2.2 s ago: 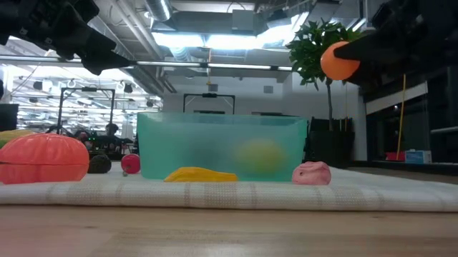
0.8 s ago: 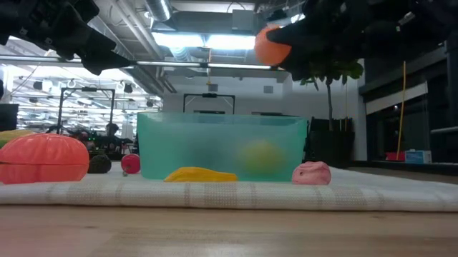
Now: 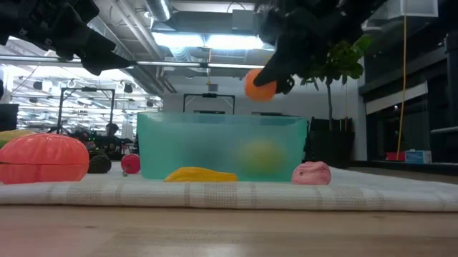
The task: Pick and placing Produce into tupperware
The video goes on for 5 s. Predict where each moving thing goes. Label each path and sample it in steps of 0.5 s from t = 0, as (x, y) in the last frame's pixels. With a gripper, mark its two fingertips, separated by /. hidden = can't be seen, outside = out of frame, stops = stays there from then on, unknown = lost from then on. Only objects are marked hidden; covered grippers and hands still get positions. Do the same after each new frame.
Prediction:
orange toy fruit: (260, 85) (234, 108) (234, 124) (235, 138) (233, 146) (232, 150) stops
robot's left gripper: (128, 65)/(114, 50) (125, 71)/(111, 57) (125, 71)/(111, 57) (125, 71)/(111, 57) (125, 72)/(110, 57) (124, 69)/(109, 54) (122, 67)/(106, 50) (122, 68)/(106, 51) (122, 68)/(106, 50) (130, 62)/(112, 45) (132, 58)/(101, 50)
robot's right gripper: (255, 85)/(253, 97) (229, 112)/(229, 119) (229, 127)/(231, 133) (231, 141)/(233, 145) (231, 146)/(233, 151) (231, 114)/(233, 123) (254, 80)/(251, 89) (276, 76)/(275, 82) (274, 71)/(275, 78) (273, 67)/(275, 78) (272, 71)/(274, 83)

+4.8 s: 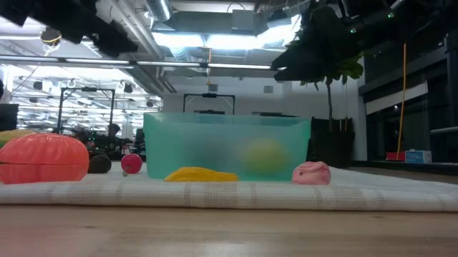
robot's left gripper: (135, 49)/(110, 33) (123, 70)/(79, 69) (72, 117)/(2, 125) (54, 142)/outside (46, 148)/outside (64, 162)/outside (55, 165)/outside (47, 156)/outside (47, 158)/outside (41, 159)/outside (48, 158)/outside
robot's right gripper: (273, 66)/(275, 78) (268, 83)/(271, 94) (260, 96)/(263, 104) (255, 98)/(258, 105) (254, 97)/(258, 104) (254, 94)/(257, 102) stops

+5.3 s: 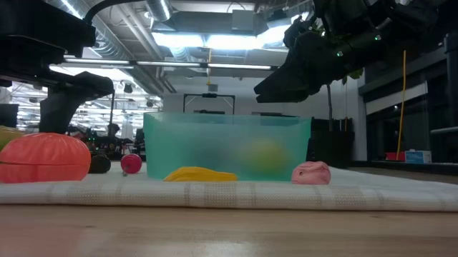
yellow toy pineapple: (10, 146) (10, 146) (10, 146) (10, 146) (10, 146) (10, 146) (18, 139) (63, 106) (96, 56) (117, 41) (123, 35)
robot's left gripper: (53, 158)/outside (56, 158)/outside (56, 159)/outside (38, 171)/outside (31, 173)/outside (28, 173)/outside (1, 172)/outside (61, 130)/(28, 123) (108, 69)/(88, 58) (132, 55)/(120, 47) (141, 40)/(132, 34)
robot's right gripper: (255, 92)/(257, 101) (255, 92)/(257, 101) (255, 92)/(257, 101) (255, 92)/(257, 101) (255, 92)/(257, 101) (255, 93)/(257, 100) (255, 92)/(257, 100) (255, 93)/(257, 100) (254, 92)/(256, 99) (260, 69)/(257, 78) (326, 34)/(305, 49)

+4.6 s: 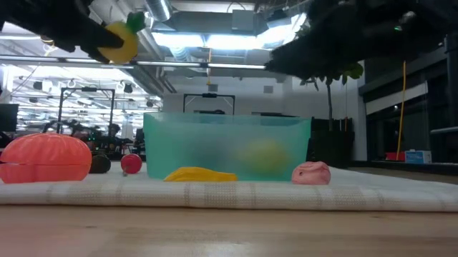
yellow toy pineapple: (121, 39) (124, 33) (131, 41) (138, 51) (154, 58) (188, 63) (205, 79) (200, 84) (195, 121) (192, 144) (192, 145)
robot's left gripper: (134, 53)/(123, 46) (141, 46)/(133, 40) (143, 48)/(135, 41) (148, 60)/(146, 54) (165, 65)/(165, 60) (196, 71)/(198, 65) (209, 88)/(211, 83) (202, 94)/(204, 89) (205, 132)/(208, 130) (201, 139)/(203, 137) (200, 139)/(203, 138)
robot's right gripper: (270, 57)/(264, 68) (330, 36)/(307, 52) (337, 32)/(310, 52) (337, 32)/(310, 53) (328, 37)/(307, 56) (327, 41)/(307, 60) (328, 48)/(308, 70) (328, 50)/(308, 71) (328, 51)/(308, 72) (329, 56)/(309, 77) (329, 57)/(309, 77)

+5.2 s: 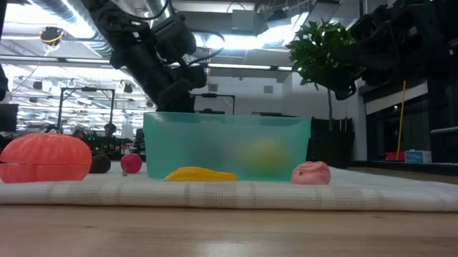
robot's left gripper: (200, 139)/(203, 138) (192, 143)/(196, 144) (218, 114)/(219, 108) (204, 59)/(197, 47) (163, 40)/(148, 23) (146, 38)/(125, 20) (132, 33)/(111, 13) (130, 33)/(110, 11) (128, 33)/(106, 9) stops
robot's right gripper: (329, 57)/(309, 77) (329, 57)/(309, 77) (329, 57)/(309, 77) (329, 53)/(309, 75) (329, 56)/(309, 77) (345, 29)/(316, 51) (397, 30)/(353, 56) (453, 8)/(394, 44) outside outside outside

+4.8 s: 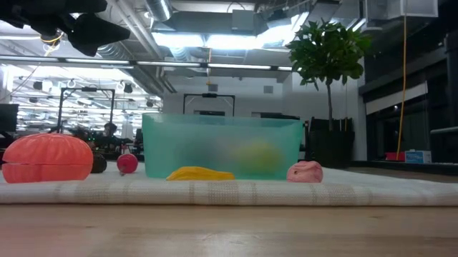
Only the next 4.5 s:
robot's left gripper: (128, 33)/(105, 8) (128, 33)/(105, 8) (128, 33)/(105, 8) (128, 36)/(105, 12) (127, 41)/(104, 18) stops

